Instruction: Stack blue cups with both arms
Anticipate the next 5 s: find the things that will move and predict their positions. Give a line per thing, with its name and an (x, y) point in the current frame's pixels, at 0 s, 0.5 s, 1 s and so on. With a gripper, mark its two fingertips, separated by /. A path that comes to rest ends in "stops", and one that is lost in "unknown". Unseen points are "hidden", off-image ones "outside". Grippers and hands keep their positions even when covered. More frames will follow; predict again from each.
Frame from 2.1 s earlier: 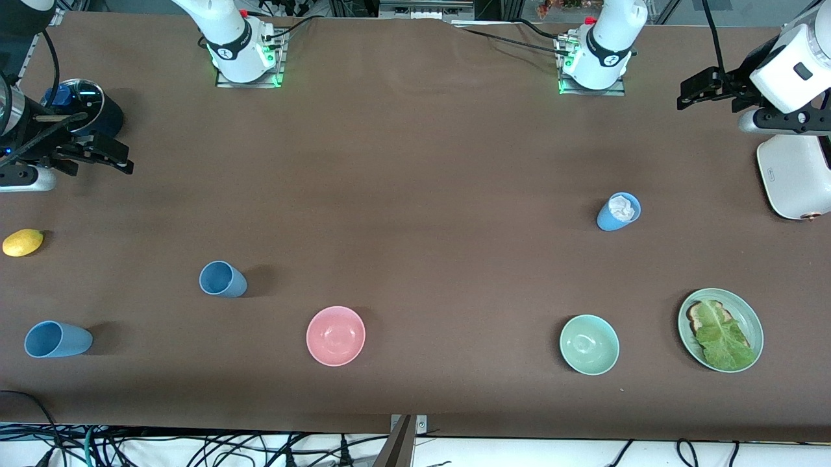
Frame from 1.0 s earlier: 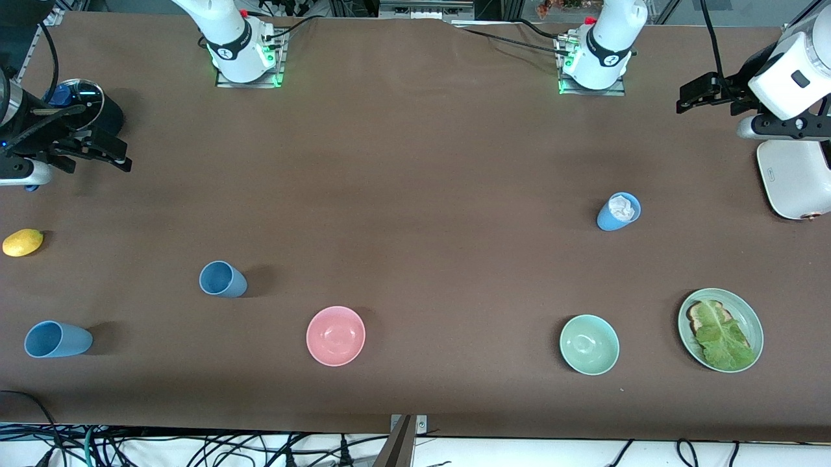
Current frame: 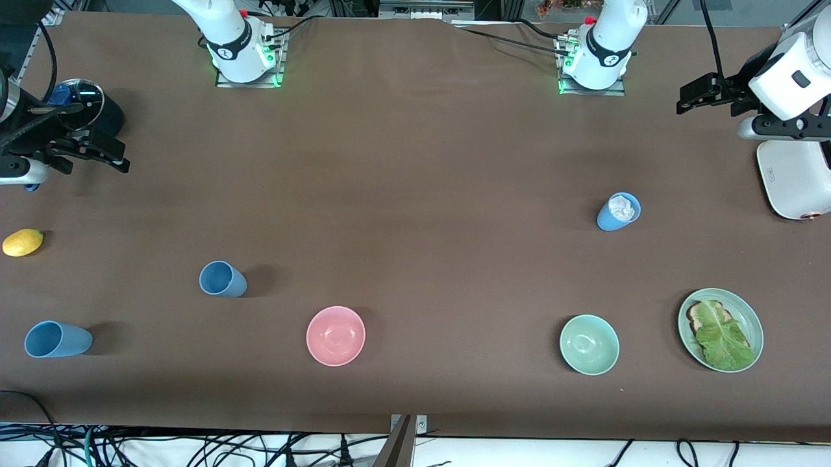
robot's left gripper: (679, 108)/(730, 110) (679, 109)/(730, 110) (677, 112)/(728, 114) (678, 119)/(728, 121) (682, 121)/(733, 123) (681, 122)/(732, 124) (680, 125)/(730, 127) (675, 134)/(724, 136) (657, 167)/(703, 169) (638, 202)/(681, 204) (635, 218)/(676, 221)

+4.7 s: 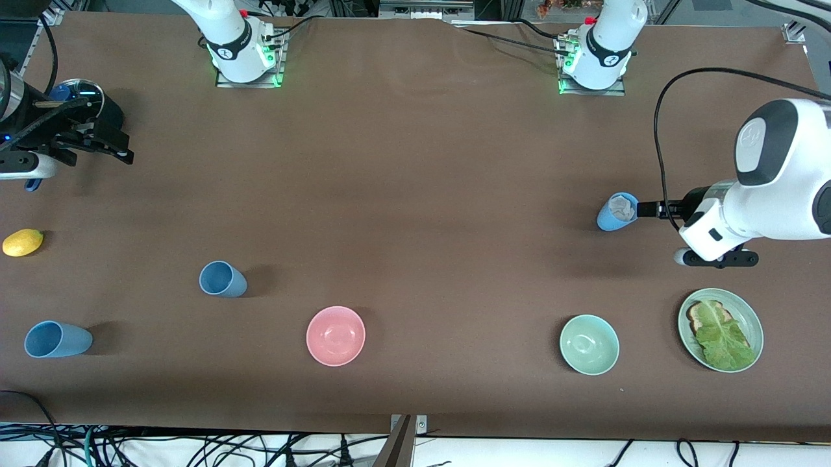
blue cup with white contents: (618, 211) (618, 211) (618, 211) (618, 211) (618, 211) (618, 211) (618, 211) (619, 211) (624, 207) (645, 195) (669, 178)
robot's left gripper: (640, 210)/(682, 211) (637, 214)/(677, 217) (640, 200)/(677, 205) (639, 198)/(675, 203) (630, 199)/(666, 204) (625, 201)/(660, 207) (618, 207)/(652, 213) (624, 211)/(640, 214) (632, 214)/(634, 214) (661, 200)/(663, 201) (686, 184)/(689, 185)
robot's right gripper: (77, 161)/(129, 160) (75, 161)/(128, 160) (79, 163)/(130, 162) (84, 166)/(135, 164) (86, 168)/(137, 166) (90, 170)/(140, 168) (91, 172)/(141, 170) (94, 178)/(144, 176) (91, 176)/(142, 174) (92, 176)/(142, 174) (98, 184)/(147, 182)

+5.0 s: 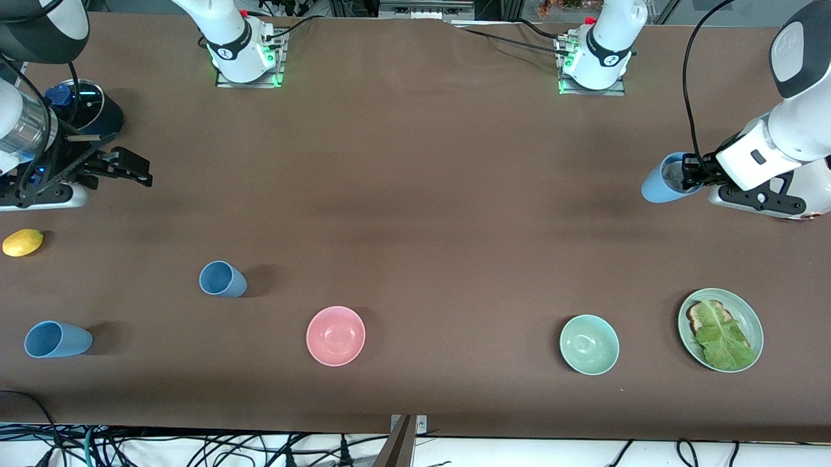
blue cup with white contents: (669, 178) (607, 175) (533, 171) (458, 173) (427, 201) (422, 236) (422, 247) stops
robot's left gripper: (686, 184)/(689, 185) (637, 183)/(640, 183) (547, 168)/(551, 168) (468, 166)/(470, 165) (439, 194)/(441, 193) (436, 234)/(438, 233) (434, 242)/(436, 241) (433, 248)/(435, 247) (430, 252)/(439, 247) (420, 258)/(452, 247) (417, 257)/(452, 249)
robot's right gripper: (98, 185)/(147, 183) (116, 217)/(163, 215) (144, 246)/(188, 243) (153, 265)/(195, 262) (155, 275)/(195, 271) (166, 280)/(205, 277) (170, 283)/(208, 279) (179, 281)/(215, 278) (193, 279)/(214, 278) (203, 279)/(206, 279) (204, 282)/(206, 281)

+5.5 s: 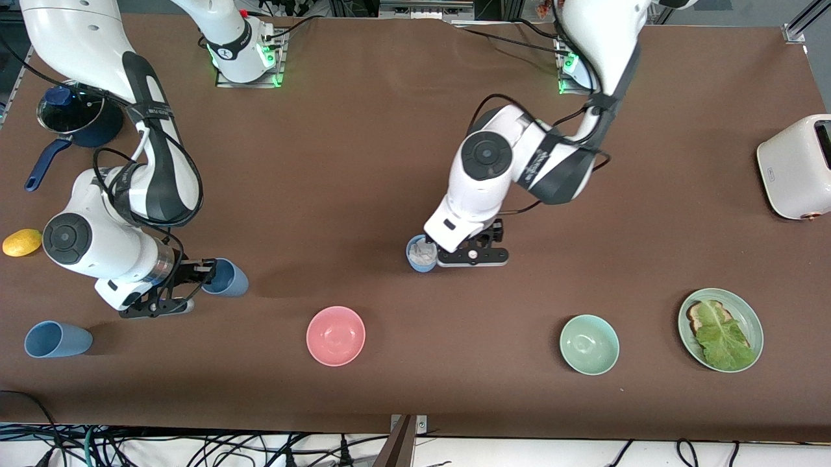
empty blue cup: (225, 278) (244, 261) (302, 238) (371, 219) (410, 215) (421, 224) (424, 235) (423, 240) stops
robot's left gripper: (440, 244)/(481, 244) (542, 235)/(590, 242) (643, 232)/(696, 238) (733, 217)/(790, 220) (702, 158)/(759, 165) (700, 139)/(756, 146) (690, 129)/(742, 136) (681, 116)/(731, 123) stops
robot's right gripper: (204, 280)/(206, 280) (223, 262)/(225, 262) (280, 240)/(282, 240) (358, 215)/(360, 215) (389, 209)/(392, 210) (400, 215)/(402, 215) (405, 229)/(407, 229) (403, 233)/(405, 233) (402, 234)/(404, 234) (402, 237)/(405, 238) (388, 236)/(415, 243)

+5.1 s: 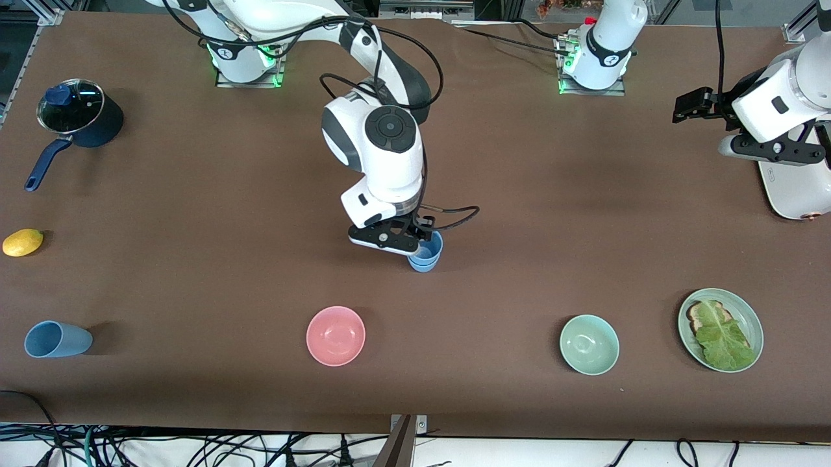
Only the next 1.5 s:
robot's right gripper: (380, 235)/(413, 243) (288, 237)/(333, 243) (174, 197)/(223, 197) (84, 164)/(136, 163)

